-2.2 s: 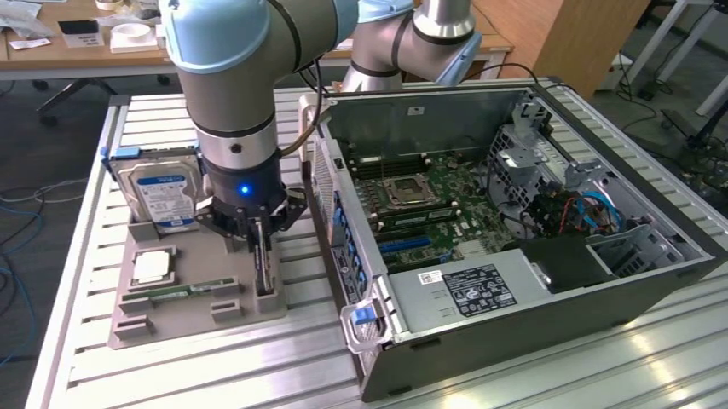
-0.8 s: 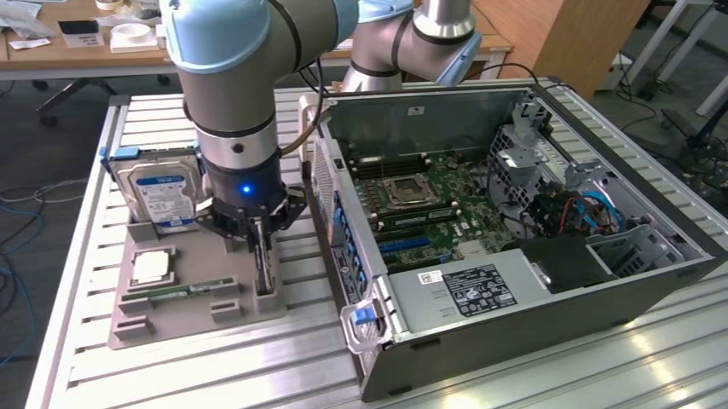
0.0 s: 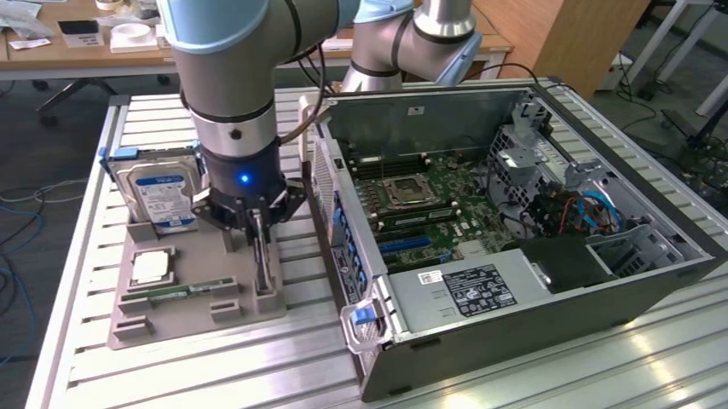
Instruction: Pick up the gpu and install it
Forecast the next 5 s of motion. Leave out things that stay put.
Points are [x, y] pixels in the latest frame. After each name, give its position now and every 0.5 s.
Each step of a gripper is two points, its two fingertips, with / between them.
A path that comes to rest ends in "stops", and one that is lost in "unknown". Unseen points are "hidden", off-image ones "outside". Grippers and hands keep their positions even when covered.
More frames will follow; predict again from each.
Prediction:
graphics card: [260, 240] [259, 233] [258, 227] [256, 221] [255, 215] [255, 209] [254, 206] [254, 204] [254, 202] [253, 198] [253, 193]
black two-finger gripper: [253, 244]/[266, 242] [251, 237]/[265, 235] [250, 231]/[264, 228] [249, 224]/[263, 222] [248, 217]/[262, 215] [247, 211]/[260, 209] [247, 208]/[260, 206] [246, 207]/[260, 204] [246, 205]/[259, 202] [245, 200]/[259, 198] [244, 196]/[259, 193]

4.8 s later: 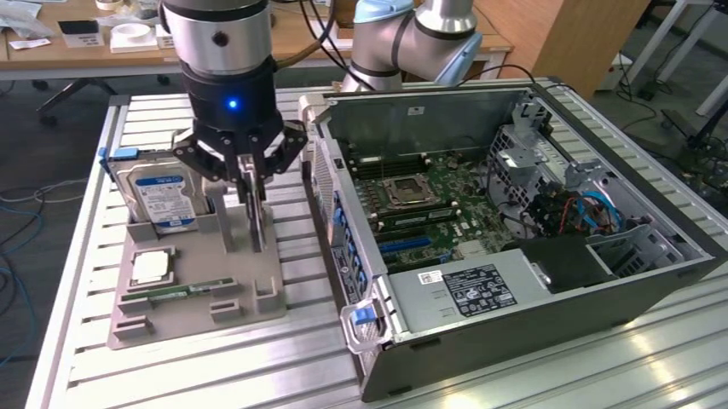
graphics card: [253, 195] [253, 190] [252, 186] [252, 184] [251, 182] [251, 179] stops
black two-finger gripper: [245, 198]/[259, 195] [244, 193]/[259, 190] [243, 189]/[258, 186] [243, 186]/[258, 184] [243, 184]/[257, 182] [242, 182]/[257, 179] stops

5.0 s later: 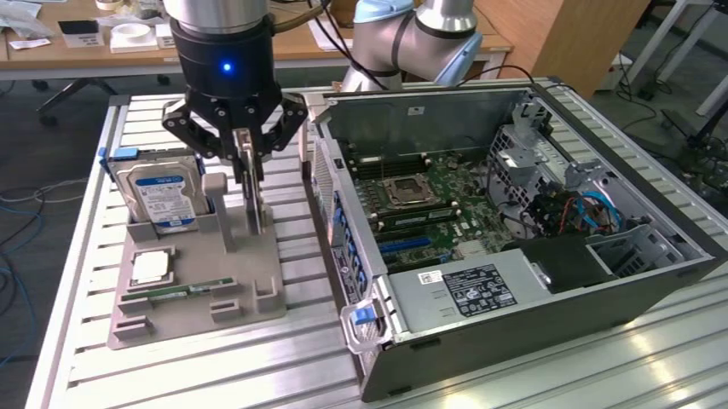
graphics card: [249, 174] [249, 171] [249, 168] [249, 166] [248, 159] [247, 153] [247, 148] [247, 143] [247, 140] stops
black two-finger gripper: [241, 176]/[256, 174] [241, 173]/[256, 171] [241, 170]/[256, 168] [241, 168]/[256, 166] [240, 162]/[255, 160] [240, 157]/[255, 155] [239, 151]/[255, 149] [238, 146]/[254, 144] [238, 143]/[254, 141] stops

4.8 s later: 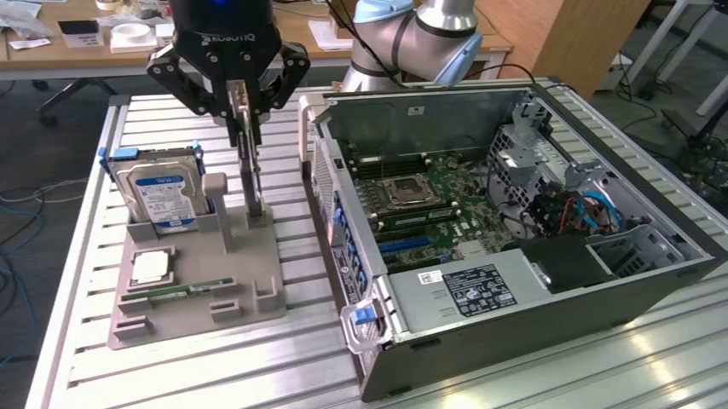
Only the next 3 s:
graphics card: [246, 136] [245, 135] [245, 133] [246, 133] [248, 133] [253, 133] [260, 133]
black two-finger gripper: [238, 140]/[254, 137] [237, 138]/[253, 136] [237, 137]/[253, 134] [238, 136]/[254, 134] [240, 136]/[256, 134] [245, 136]/[261, 134] [252, 136]/[268, 134]

